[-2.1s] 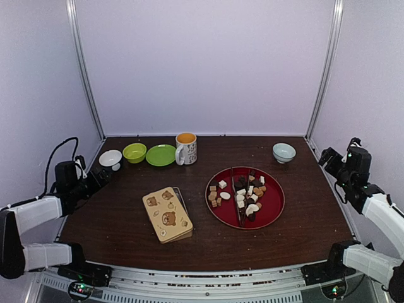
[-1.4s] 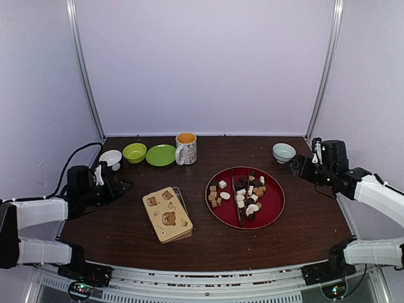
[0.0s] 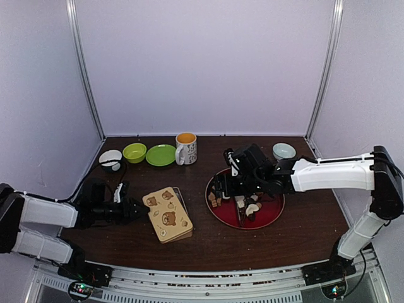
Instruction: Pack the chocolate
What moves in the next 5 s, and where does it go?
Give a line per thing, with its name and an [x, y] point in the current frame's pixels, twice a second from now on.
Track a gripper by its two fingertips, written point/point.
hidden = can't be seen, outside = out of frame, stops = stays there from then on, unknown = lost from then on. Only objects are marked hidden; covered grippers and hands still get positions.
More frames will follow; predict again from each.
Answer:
bear-print tin lid: [167, 215] [169, 215] [172, 216] [171, 216] [170, 216] [163, 216] [156, 205] [145, 189] [126, 172] [119, 177] [120, 192]
robot's left gripper: [143, 214]/[149, 209] [151, 206]/[152, 205] [148, 198]/[149, 197] [147, 214]/[153, 209] [150, 224]/[157, 219] [152, 226]/[157, 221] [146, 213]/[151, 209] [141, 196]/[142, 195] [133, 183]/[134, 182] [107, 179]/[110, 179] [122, 198]/[125, 199]
robot's right gripper: [209, 188]/[230, 186] [203, 190]/[222, 188] [198, 192]/[216, 190] [190, 224]/[203, 224] [186, 234]/[193, 235] [182, 230]/[184, 231] [175, 223]/[177, 223] [171, 212]/[173, 213] [176, 207]/[184, 209] [178, 197]/[190, 196] [185, 213]/[194, 211]

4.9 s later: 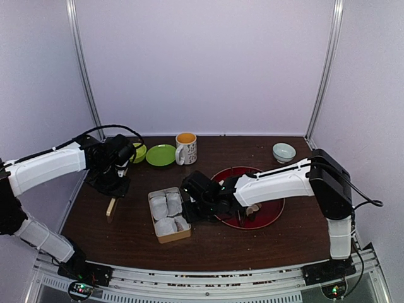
bear-print tin lid: [117, 189] [128, 204] [134, 207] [140, 211] [140, 211] [140, 210] [144, 204] [156, 202] [160, 201] stops
tin box with white paper cups: [170, 215] [179, 213] [190, 213] stops
robot's left gripper: [117, 194]/[120, 195] [134, 205]/[138, 206] [145, 205]/[151, 207] [155, 211]/[162, 213] [124, 192]/[134, 193] [117, 212]/[126, 213] [129, 207]/[130, 207] [142, 204]/[145, 204] [146, 203]/[152, 202] [132, 197]/[153, 195] [112, 181]/[135, 181]
robot's right gripper: [184, 214]/[194, 212] [194, 211]/[195, 211] [206, 213]/[211, 212] [211, 204]/[220, 203] [214, 193]/[223, 192] [224, 188]/[233, 187] [237, 185]/[246, 184] [226, 204]/[235, 202] [208, 243]/[209, 242] [190, 238]/[192, 237] [189, 224]/[191, 223]

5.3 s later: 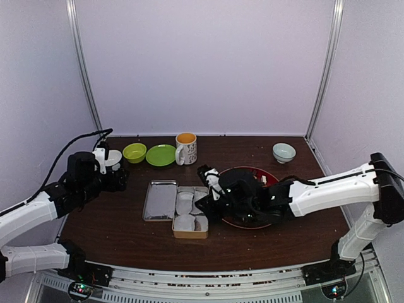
metal tongs: [244, 196] [244, 196] [244, 196] [244, 196] [244, 196] [244, 196] [244, 196] [243, 195] [248, 190] [256, 194] [258, 203]
robot's left gripper: [105, 170]/[128, 172] [90, 161]/[115, 164] [81, 162]/[104, 163] stops
robot's right gripper: [196, 204]/[199, 203] [235, 177]/[247, 175] [228, 187]/[254, 183] [225, 196]/[250, 192] [232, 193]/[253, 193] [233, 197]/[251, 196] [234, 198]/[248, 197] [238, 197]/[247, 197] [239, 179]/[250, 180] [254, 196]/[265, 194] [253, 202]/[266, 199]

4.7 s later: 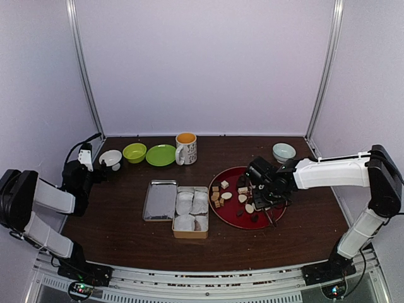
metal tongs: [261, 201] [258, 202] [256, 202] [263, 184] [278, 187] [283, 207] [280, 209] [277, 207] [276, 205] [275, 197] [248, 197]
round caramel chocolate: hidden hidden hidden hidden [265, 188] [265, 188] [265, 188] [265, 188] [263, 186] [257, 177] [223, 178]
robot's right gripper: [257, 202]/[269, 199] [252, 203]/[265, 200] [251, 203]/[263, 200] [257, 185]/[267, 184] [272, 186]/[281, 185] [277, 210]/[287, 208] [276, 212]/[286, 210] [272, 210]/[281, 208] [272, 210]/[280, 208] [272, 198]/[279, 197] [241, 203]/[246, 201]

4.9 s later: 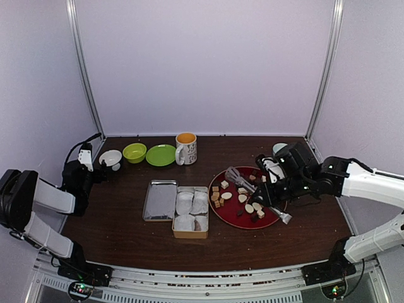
metal tongs: [258, 194] [223, 203] [209, 205] [209, 203] [224, 197] [239, 200] [248, 214] [244, 216] [244, 214] [243, 205] [229, 201]
round caramel chocolate: [232, 175] [197, 188] [184, 190] [183, 195] stops
small tan chocolate: [222, 201] hidden hidden hidden [222, 201] [222, 201] [222, 201] [222, 201] [224, 198] [223, 190] [204, 186]
robot's right gripper: [252, 199]/[257, 197] [211, 210]/[216, 208] [204, 209]/[211, 206] [204, 206]/[213, 203] [215, 199]/[224, 195] [243, 210]/[252, 206] [243, 218]/[252, 214] [240, 220]/[249, 216] [239, 217]/[246, 214] [240, 208]/[247, 206] [223, 203]/[229, 201]

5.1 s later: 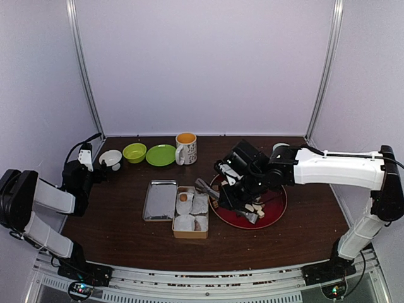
metal tongs: [225, 200] [224, 202] [224, 201] [238, 201] [247, 208] [246, 212] [242, 208] [241, 206] [242, 203] [237, 207] [223, 221]
small tan chocolate: [200, 186] [201, 189] [200, 202] [197, 205] stops
white chocolate cube: [225, 184] hidden hidden hidden [225, 184] [225, 184] [225, 184] [225, 184] [224, 184] [213, 193] [192, 210]
robot's right gripper: [220, 204]/[226, 202] [218, 206]/[225, 203] [219, 204]/[227, 201] [230, 202]/[238, 199] [247, 213]/[256, 209] [242, 217]/[253, 212] [238, 212]/[249, 207] [237, 210]/[248, 205] [239, 208]/[248, 204] [234, 208]/[242, 203] [217, 231]/[224, 224]

